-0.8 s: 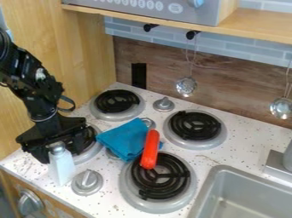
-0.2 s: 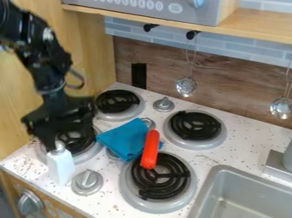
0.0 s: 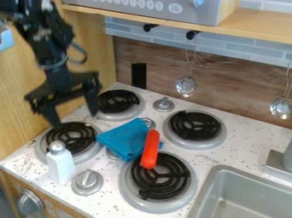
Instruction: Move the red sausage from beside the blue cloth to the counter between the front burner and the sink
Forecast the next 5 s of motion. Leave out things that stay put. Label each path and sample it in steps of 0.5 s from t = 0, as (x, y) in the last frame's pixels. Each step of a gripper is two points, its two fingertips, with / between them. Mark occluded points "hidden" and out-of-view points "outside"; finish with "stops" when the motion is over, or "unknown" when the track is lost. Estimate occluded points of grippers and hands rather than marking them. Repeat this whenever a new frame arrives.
red sausage: (150, 149) (150, 149) (150, 149) (150, 149) (149, 148) (151, 149) (160, 154) (170, 159) (186, 163) (202, 166) (204, 168)
black robot gripper: (58, 127)/(94, 115) (96, 127)/(127, 117) (112, 137)/(142, 129) (121, 143)/(149, 136) (130, 149)/(157, 142) (138, 154)/(164, 149) (148, 157)/(174, 153) (158, 160)/(183, 157) (175, 162)/(199, 161) (191, 164)/(213, 164) (193, 165)/(215, 165)

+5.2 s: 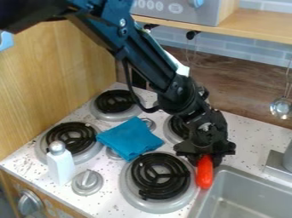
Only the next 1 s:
black robot gripper: (194, 166)/(216, 166) (191, 162)/(218, 163) (165, 149)/(195, 146)

